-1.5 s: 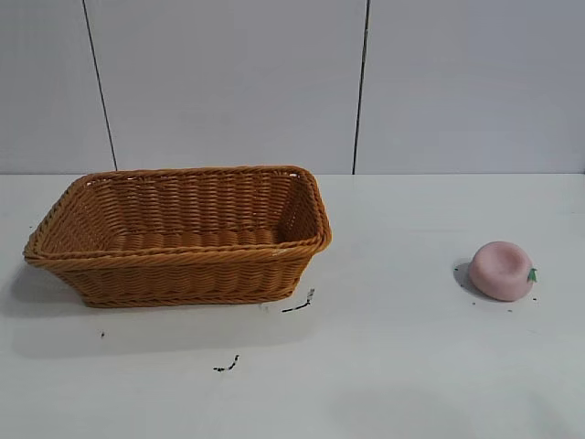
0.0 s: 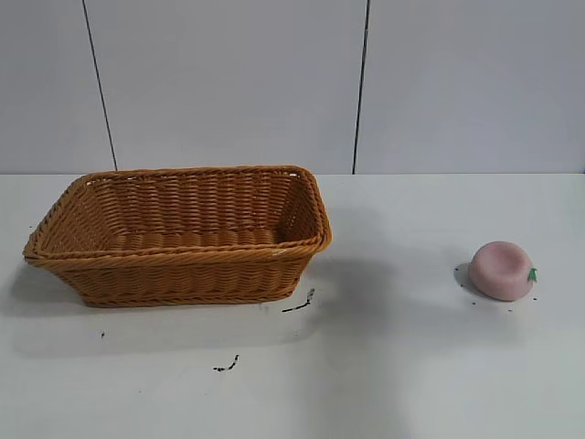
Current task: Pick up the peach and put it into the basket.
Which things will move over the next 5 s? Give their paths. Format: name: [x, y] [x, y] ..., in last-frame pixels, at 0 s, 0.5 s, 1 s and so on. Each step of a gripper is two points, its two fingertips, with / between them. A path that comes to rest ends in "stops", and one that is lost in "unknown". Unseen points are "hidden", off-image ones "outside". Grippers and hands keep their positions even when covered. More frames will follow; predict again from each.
pink peach: [502, 271] [502, 271] [502, 271] [502, 271] [507, 244] [486, 191] [415, 102] [287, 118] [216, 217] [200, 240] [201, 240]
black robot gripper: outside [506, 194]/[583, 191] [468, 232]/[555, 229] [457, 273]/[542, 269] [481, 251]/[531, 245] [475, 195]/[498, 186] [404, 106]/[427, 94] [275, 123]/[298, 111] [205, 222]/[233, 209] [198, 227]/[274, 205] [308, 177]/[384, 165]

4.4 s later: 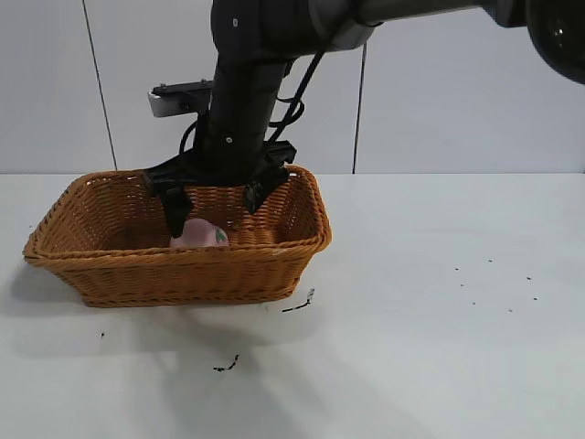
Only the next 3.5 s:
black robot gripper: [175, 237]/[251, 213] [286, 187]/[362, 173] [397, 138]/[473, 133] [475, 104]/[538, 103] [531, 81]/[571, 80] outside outside outside

